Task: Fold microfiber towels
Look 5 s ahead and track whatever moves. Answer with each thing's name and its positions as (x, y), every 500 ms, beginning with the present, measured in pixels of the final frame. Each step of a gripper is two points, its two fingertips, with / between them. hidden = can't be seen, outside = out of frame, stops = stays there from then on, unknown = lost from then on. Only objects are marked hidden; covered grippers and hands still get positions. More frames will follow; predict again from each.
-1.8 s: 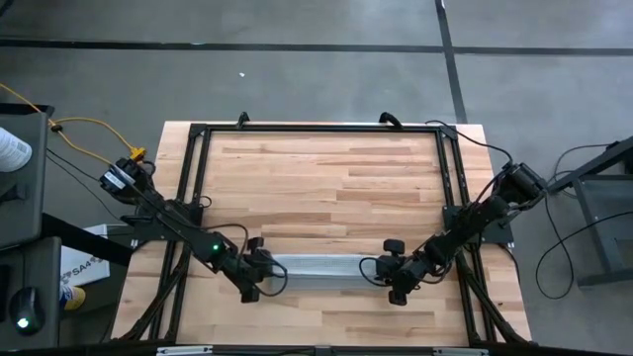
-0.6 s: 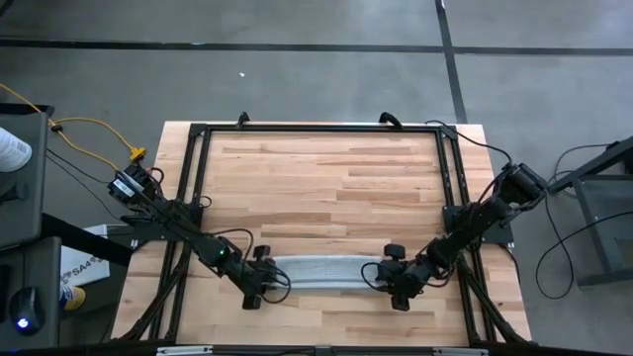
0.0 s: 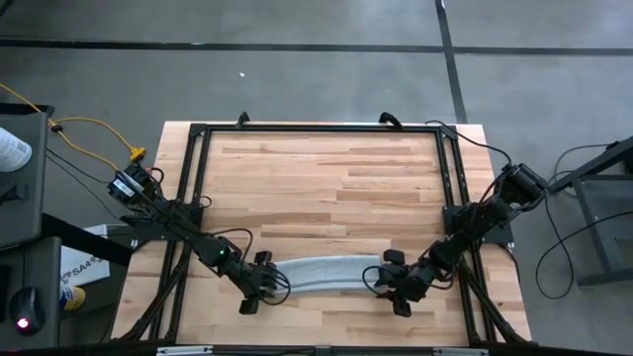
light gray microfiber towel: (325, 273) (325, 273) (325, 273) (325, 273) (325, 273) (325, 273) (325, 273) (325, 273) (324, 274) (322, 268) (320, 260)
robot's left gripper: (276, 290)/(273, 298) (276, 288)/(273, 297) (278, 276)/(276, 285) (276, 268)/(276, 277) (277, 264)/(277, 273) (282, 258)/(282, 266) (281, 263)/(280, 269) (279, 272)/(279, 272) (279, 273)/(279, 274) (282, 275)/(282, 276) (290, 281)/(290, 281)
robot's right gripper: (377, 297)/(376, 286) (374, 298)/(372, 287) (369, 289)/(367, 279) (372, 280)/(372, 270) (372, 280)/(372, 269) (364, 278)/(365, 268) (369, 275)/(369, 274) (369, 271)/(369, 271) (367, 268)/(367, 268) (360, 247)/(360, 247) (356, 228)/(356, 228)

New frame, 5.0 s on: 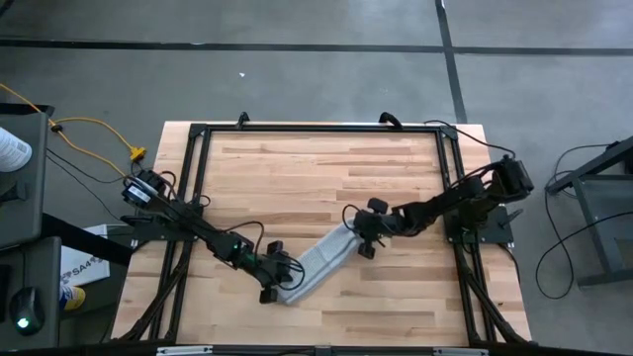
light gray microfiber towel: (320, 260) (320, 254) (327, 250) (333, 245) stops
robot's left gripper: (290, 281)/(290, 281) (294, 273)/(294, 273) (307, 269)/(307, 269) (320, 274)/(320, 274) (323, 274)/(323, 274) (307, 270)/(307, 270) (312, 272)/(312, 272) (313, 275)/(313, 275) (315, 275)/(315, 275) (320, 275)/(320, 275) (328, 280)/(328, 280)
robot's right gripper: (356, 228)/(356, 228) (352, 218)/(352, 218) (346, 208)/(346, 208) (340, 205)/(340, 205) (346, 211)/(346, 211) (360, 220)/(360, 220) (361, 215)/(361, 215) (361, 217)/(361, 217) (357, 207)/(357, 207) (343, 208)/(343, 208) (338, 204)/(338, 204)

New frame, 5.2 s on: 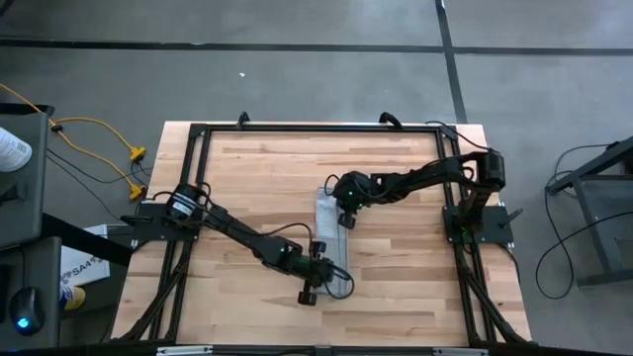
robot's left gripper: (329, 279)/(329, 279) (331, 273)/(331, 273) (317, 226)/(317, 226) (302, 213)/(302, 213) (298, 196)/(298, 196) (300, 194)/(300, 194) (299, 189)/(300, 192) (300, 187)/(301, 191) (311, 196)/(313, 199) (312, 193)/(315, 196) (311, 190)/(314, 194)
robot's right gripper: (337, 204)/(337, 204) (339, 199)/(339, 199) (349, 199)/(349, 199) (352, 192)/(352, 192) (351, 185)/(351, 185) (356, 184)/(356, 184) (355, 182)/(355, 182) (353, 185)/(355, 183) (351, 186)/(356, 182) (347, 193)/(352, 190) (345, 193)/(350, 190)

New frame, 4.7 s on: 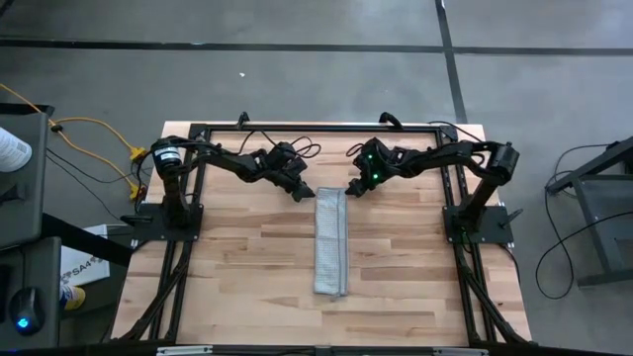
robot's right gripper: (345, 192)/(350, 189) (344, 192)/(349, 189) (344, 191)/(349, 188) (338, 196)/(342, 194) (338, 196)/(342, 193) (338, 194)/(340, 192) (339, 193)/(339, 193) (339, 194)/(339, 194) (339, 196)/(339, 196) (339, 195)/(339, 195) (339, 205)/(339, 205)

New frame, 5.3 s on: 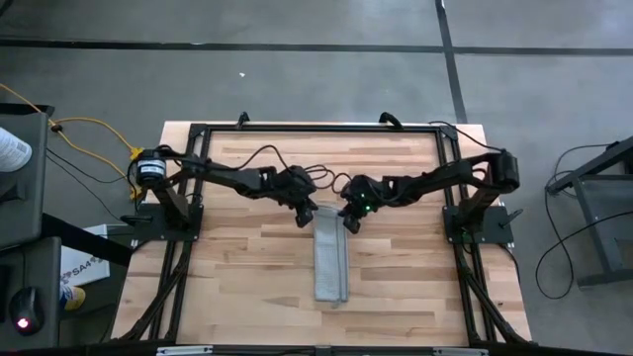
light gray microfiber towel: (330, 253) (331, 258) (331, 261) (331, 264) (331, 268) (333, 276) (333, 279) stops
robot's left gripper: (317, 206)/(317, 206) (319, 220)/(319, 220) (319, 233)/(319, 233) (316, 248)/(316, 248) (316, 262)/(316, 262) (324, 280)/(324, 280) (322, 289)/(322, 289) (318, 295)/(318, 295) (320, 301)/(319, 309) (323, 303)/(321, 314) (322, 290)/(322, 302)
robot's right gripper: (339, 214)/(339, 214) (345, 222)/(345, 222) (346, 238)/(346, 237) (345, 259)/(345, 259) (345, 274)/(345, 274) (345, 281)/(345, 281) (347, 293)/(347, 293) (340, 305)/(340, 305) (342, 308)/(341, 303) (342, 318)/(340, 305) (338, 305)/(337, 298)

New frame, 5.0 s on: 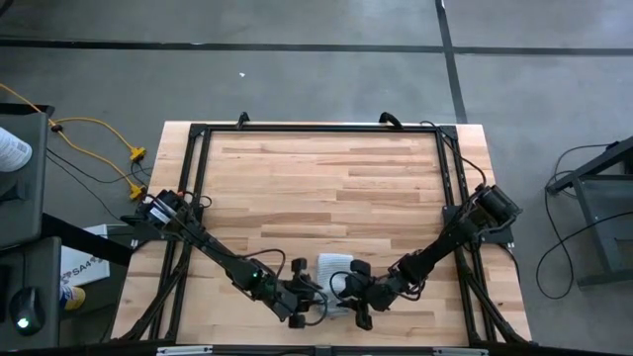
robot's left gripper: (322, 290)/(322, 302) (317, 282)/(317, 293) stops
robot's right gripper: (338, 305)/(337, 298) (334, 307)/(334, 307) (334, 316)/(334, 316) (329, 296)/(329, 296) (330, 303)/(330, 303) (332, 307)/(331, 300) (332, 307)/(331, 300) (333, 306)/(332, 299) (332, 304)/(332, 303) (333, 313)/(333, 313) (336, 317)/(336, 316)

